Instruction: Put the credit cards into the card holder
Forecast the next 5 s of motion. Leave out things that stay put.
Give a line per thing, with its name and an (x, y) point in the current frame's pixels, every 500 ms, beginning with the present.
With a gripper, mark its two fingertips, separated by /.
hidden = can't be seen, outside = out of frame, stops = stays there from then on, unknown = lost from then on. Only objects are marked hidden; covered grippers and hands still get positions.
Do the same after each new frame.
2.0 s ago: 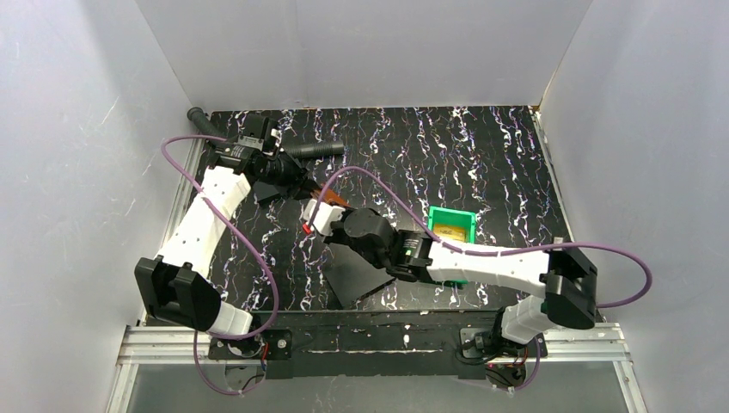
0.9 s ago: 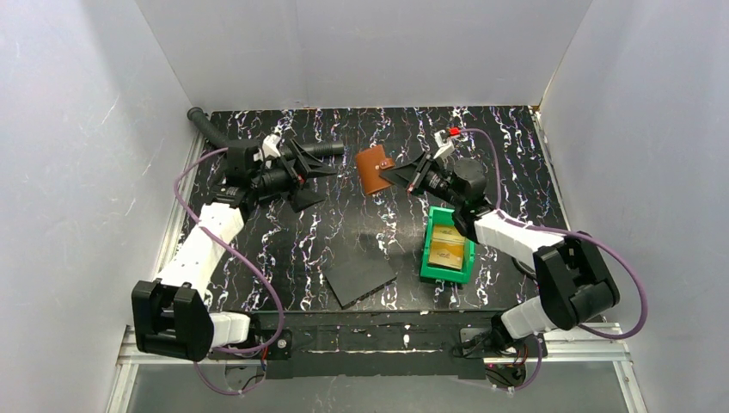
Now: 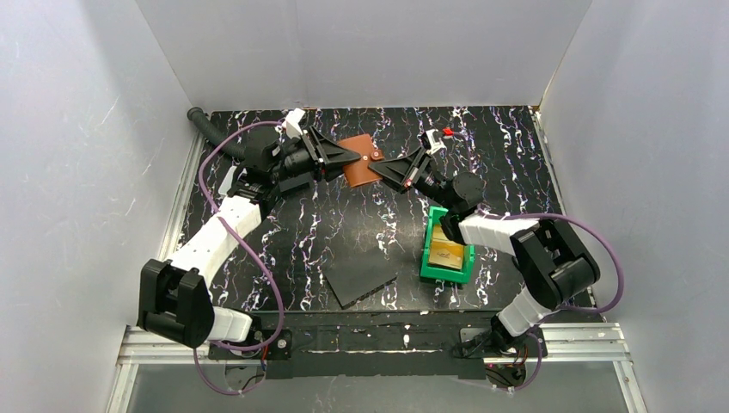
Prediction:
brown leather card holder: (360, 160) (346, 162) (340, 173) (339, 177) (340, 178) (343, 181) (345, 184) (346, 185) (353, 189) (367, 200) (370, 210)
robot's left gripper: (359, 161)/(360, 156) (343, 159)/(345, 157) (337, 173)/(339, 171) (338, 176)/(340, 175) (338, 176)/(340, 175) (343, 180)/(345, 179) (343, 182)/(345, 181) (343, 182)/(345, 181) (343, 182)/(345, 181) (356, 191)/(358, 190) (368, 207)/(370, 206)
robot's right gripper: (369, 165)/(369, 165) (369, 171)/(379, 175) (353, 167)/(363, 166) (353, 177)/(362, 175) (359, 175)/(359, 175) (373, 175)/(373, 175) (366, 176)/(372, 175) (365, 177)/(371, 177) (367, 179)/(367, 179) (378, 185)/(378, 185) (382, 203)/(382, 203)

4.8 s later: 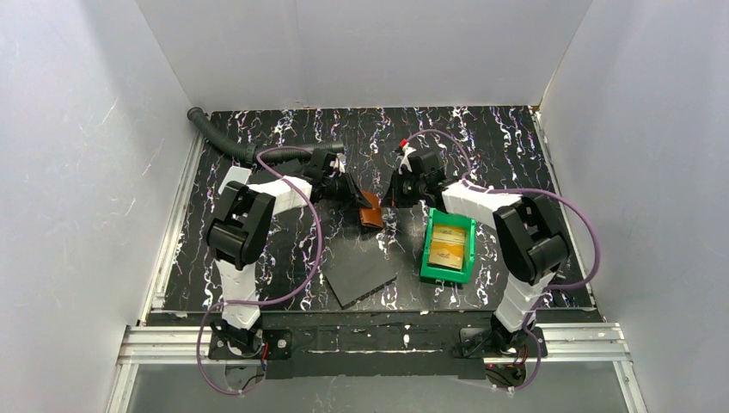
robot's left gripper: (368, 207)/(370, 206) (369, 207)/(371, 206) (369, 208)/(370, 206) (368, 208)/(370, 206) (368, 208)/(370, 207) (368, 208)/(370, 207) (365, 207)/(367, 206) (364, 208)/(366, 206) (363, 208)/(365, 207) (353, 210)/(362, 203) (322, 184)/(340, 177)
robot's right gripper: (382, 204)/(382, 204) (376, 205)/(376, 205) (375, 205)/(375, 205) (375, 205)/(375, 205) (375, 205)/(375, 205) (374, 206)/(374, 206) (370, 206)/(370, 206) (369, 207)/(369, 207) (368, 211)/(368, 211) (368, 203)/(379, 203) (393, 165)/(417, 159)

